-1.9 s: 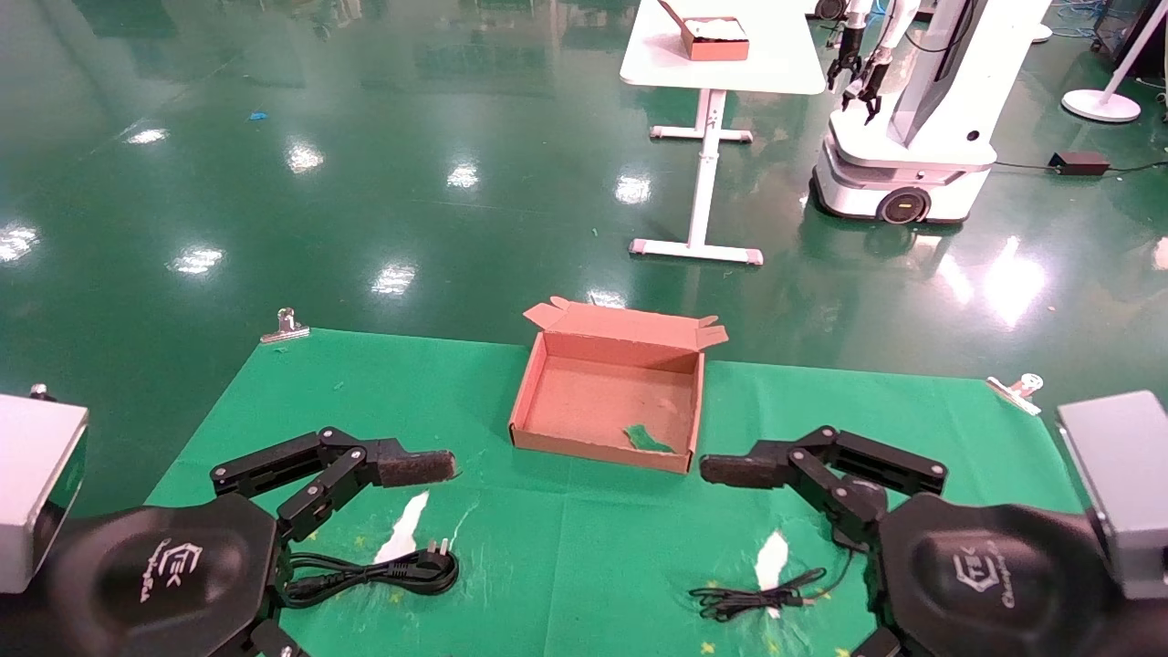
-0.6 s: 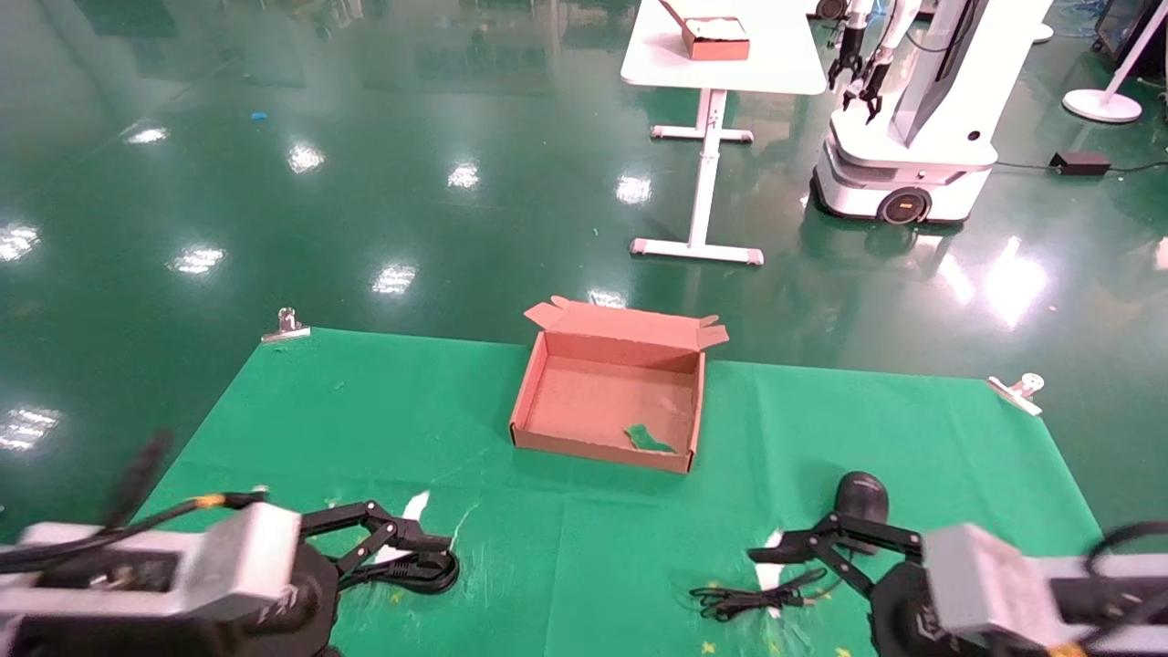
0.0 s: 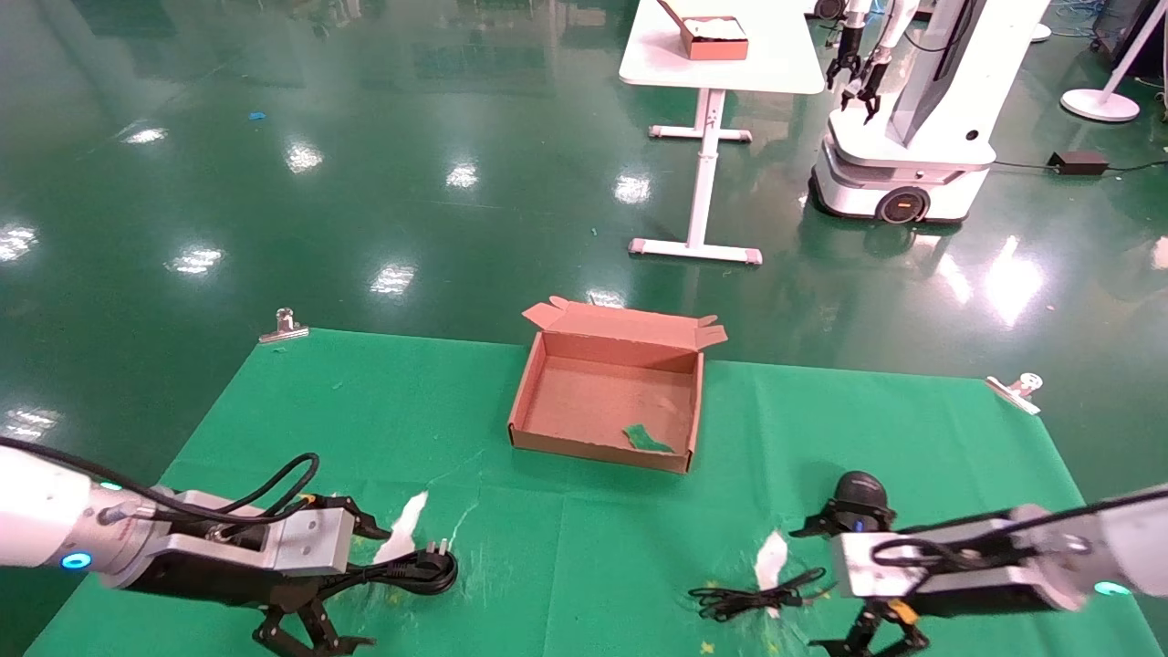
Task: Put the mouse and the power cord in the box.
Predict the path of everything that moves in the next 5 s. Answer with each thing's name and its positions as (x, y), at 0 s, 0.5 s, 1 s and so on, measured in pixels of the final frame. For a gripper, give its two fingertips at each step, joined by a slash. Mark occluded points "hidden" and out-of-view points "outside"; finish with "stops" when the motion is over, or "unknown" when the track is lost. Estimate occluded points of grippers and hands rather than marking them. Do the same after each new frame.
black wired mouse: (847, 529) (847, 529) (847, 529) (847, 529) (845, 526) (842, 522) (828, 430) (707, 393) (603, 393) (612, 392) (615, 389)
black coiled power cord: (372, 575) (372, 575) (372, 575) (372, 573) (372, 560) (371, 554) (392, 390) (426, 269) (442, 251) (536, 302) (612, 357)
robot's left gripper: (379, 619)/(392, 538) (357, 594)/(369, 521) (339, 597)/(354, 524) (344, 592)/(356, 530) (352, 577)/(359, 543) (354, 559)/(356, 547) (385, 407)/(383, 399) (444, 203)/(439, 196) (441, 270)/(438, 263) (509, 312)/(508, 305) (598, 359)/(598, 352)
robot's right gripper: (800, 613)/(790, 531) (786, 602)/(770, 526) (789, 601)/(773, 528) (784, 594)/(771, 535) (776, 580)/(770, 549) (774, 554)/(773, 545) (806, 371)/(806, 364) (663, 268)/(664, 261) (644, 353)/(646, 347) (676, 325)/(680, 315) (826, 207)/(846, 173)

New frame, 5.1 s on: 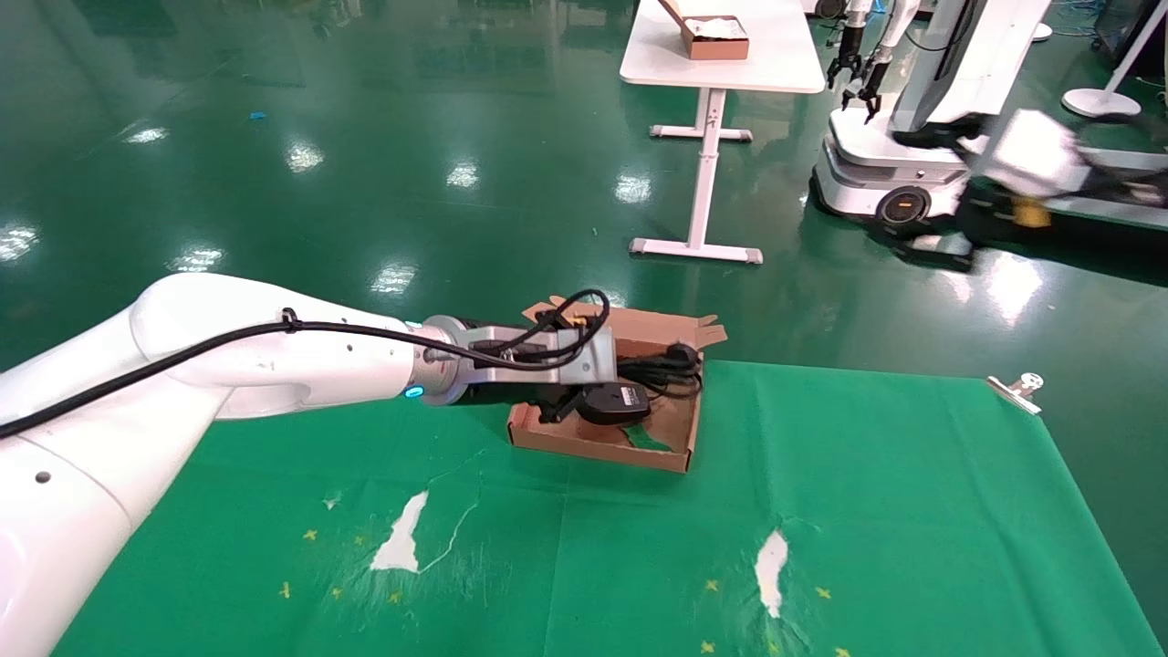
black coiled power cord: (626, 374) (613, 422) stops
robot's left gripper: (604, 369)/(604, 362) (611, 378)/(611, 365) (618, 423)/(610, 386) (601, 461)/(579, 392) (548, 506)/(522, 408) (460, 619)/(453, 471) outside/(432, 500) (439, 654)/(438, 491) stops
robot's right gripper: (858, 199)/(885, 152) (893, 216)/(937, 138) (848, 248)/(897, 163) (799, 307)/(842, 218) (751, 417)/(783, 311) (715, 600)/(727, 450) (710, 643)/(718, 480) (712, 633)/(721, 474) stops

